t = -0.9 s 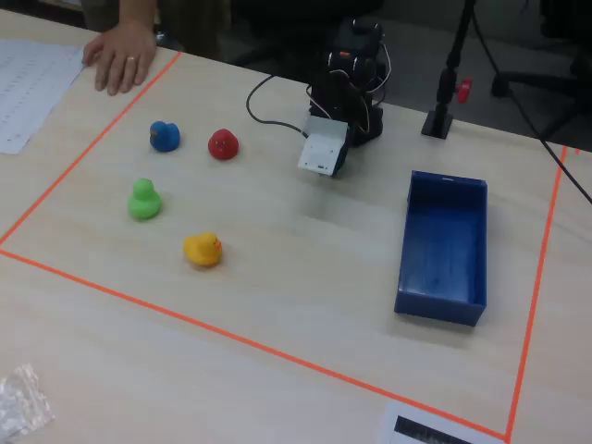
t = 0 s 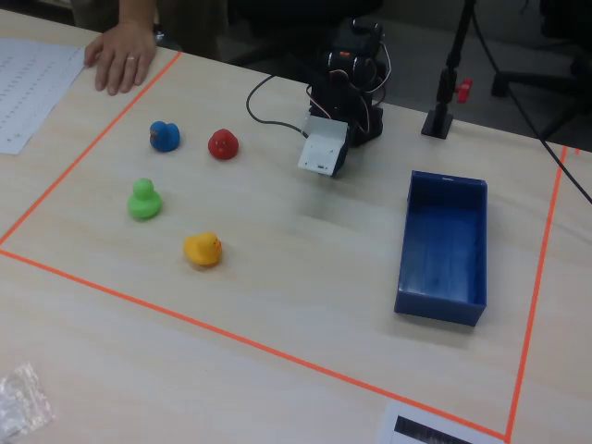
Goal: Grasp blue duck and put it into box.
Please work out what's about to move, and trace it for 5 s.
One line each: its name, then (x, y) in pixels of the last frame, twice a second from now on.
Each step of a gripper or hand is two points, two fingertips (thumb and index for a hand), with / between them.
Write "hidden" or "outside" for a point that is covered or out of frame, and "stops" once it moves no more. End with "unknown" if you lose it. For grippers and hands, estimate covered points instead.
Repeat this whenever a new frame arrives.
human hand on the right: (88, 65)/(99, 90) (91, 67)/(99, 90) (93, 68)/(99, 90) (93, 68)/(99, 90) (93, 68)/(99, 90) (92, 68)/(98, 90) outside outside outside outside (183, 19)/(189, 26)
gripper: (323, 175)/(327, 176) (323, 175)/(327, 176) (323, 175)/(327, 176) (323, 175)/(327, 176) (321, 174)/(326, 176) (321, 175)/(334, 178) (300, 165)/(309, 169) (216, 124)/(235, 142) (155, 111)/(164, 134) (131, 116)/(135, 142) (127, 108)/(130, 135)

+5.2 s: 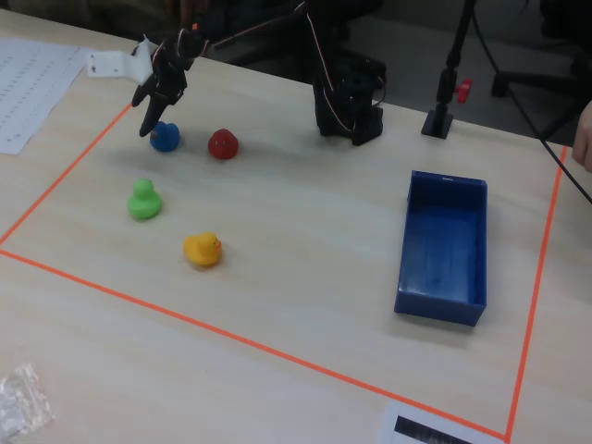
blue rubber duck: (165, 137) (165, 134) (165, 132) (162, 125) (178, 124) (292, 168) (405, 213) (441, 235) (424, 240) stops
human hand on the left: outside outside outside outside outside outside (49, 7)/(28, 12) (50, 6)/(36, 13) (51, 5)/(49, 14) (56, 8)/(57, 21) (60, 12)/(61, 24)
human hand on the right: (183, 19)/(189, 26) (172, 17)/(182, 30) (162, 16)/(175, 34) (161, 15)/(175, 33) (173, 15)/(182, 28) (175, 18)/(186, 31) (178, 21)/(189, 34) (180, 22)/(191, 35) (182, 22)/(192, 36) (180, 21)/(190, 37) (172, 16)/(184, 34)
gripper: (132, 108)/(135, 135) (145, 119)/(149, 146) (151, 125)/(155, 151) (151, 131)/(151, 135) (157, 121)/(156, 124) (360, 182)/(364, 184) (450, 204)/(457, 205) (416, 212)/(444, 221) (334, 181)/(334, 181) (318, 187)/(318, 187) (326, 177)/(326, 177)

